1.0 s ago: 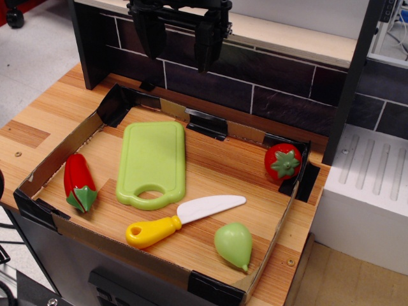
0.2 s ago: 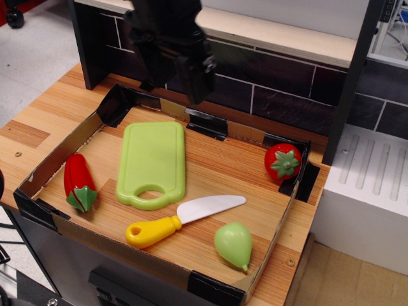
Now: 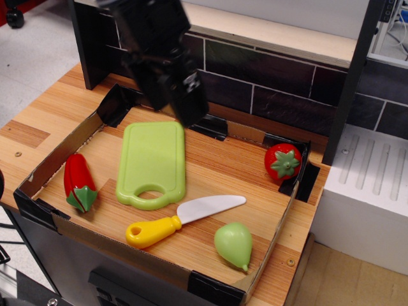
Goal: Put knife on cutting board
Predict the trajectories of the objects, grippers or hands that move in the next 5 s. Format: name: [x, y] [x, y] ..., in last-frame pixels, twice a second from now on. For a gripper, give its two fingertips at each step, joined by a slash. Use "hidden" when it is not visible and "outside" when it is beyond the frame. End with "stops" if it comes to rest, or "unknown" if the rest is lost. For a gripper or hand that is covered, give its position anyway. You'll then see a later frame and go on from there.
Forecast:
toy knife with yellow handle: [181, 219] [181, 219] [181, 219] [181, 219] [181, 219] [180, 215] [179, 212] [175, 186] [168, 147] [148, 145] [146, 157]
black robot gripper: [157, 109]/[189, 126] [128, 175]/[162, 204] [118, 194]/[150, 229] [121, 201]/[156, 232] [126, 214]/[162, 243] [133, 224]/[162, 249] [140, 235]/[161, 255] [137, 213]/[162, 229] [131, 175]/[162, 184] [125, 174]/[154, 175] [124, 185]/[152, 187]

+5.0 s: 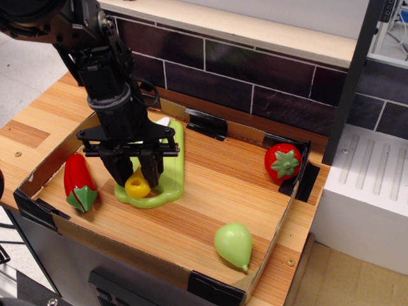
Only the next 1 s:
black robot gripper: [124, 185]/[152, 187] [129, 159]/[166, 166] [133, 133]/[180, 145]

